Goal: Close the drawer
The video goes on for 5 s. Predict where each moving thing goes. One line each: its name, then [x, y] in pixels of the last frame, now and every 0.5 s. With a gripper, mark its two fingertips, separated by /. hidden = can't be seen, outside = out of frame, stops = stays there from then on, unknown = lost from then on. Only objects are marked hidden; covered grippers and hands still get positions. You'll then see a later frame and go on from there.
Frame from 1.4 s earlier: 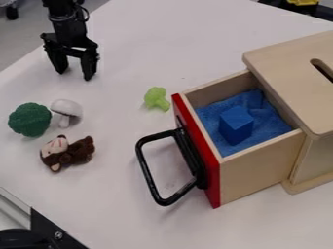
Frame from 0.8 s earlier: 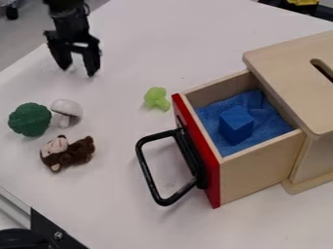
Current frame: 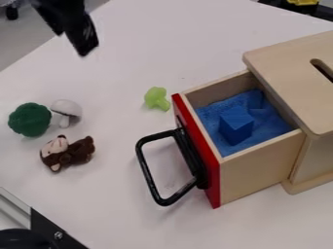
red-fronted wooden drawer: [233, 138] [233, 138] [233, 138] [233, 138] [233, 138] [249, 133] [264, 128] [280, 122] [299, 115] [307, 112] [307, 112]
blue cube: [236, 125] [236, 125] [236, 125] [236, 125] [236, 125] [251, 120] [266, 115] [278, 111] hidden hidden hidden
blue cloth: [243, 125] [243, 125] [243, 125] [243, 125] [243, 125] [258, 120] [273, 115] [285, 111] hidden hidden hidden
black robot gripper: [87, 54]/[62, 34] [105, 119]/[82, 88] [118, 173]/[96, 132] [153, 169]/[131, 134] [183, 163]/[158, 131] [207, 159]/[180, 127] [230, 155]/[201, 123] [254, 151]/[223, 119] [279, 149]/[247, 118] [280, 134]/[247, 101] [264, 110]/[230, 73]

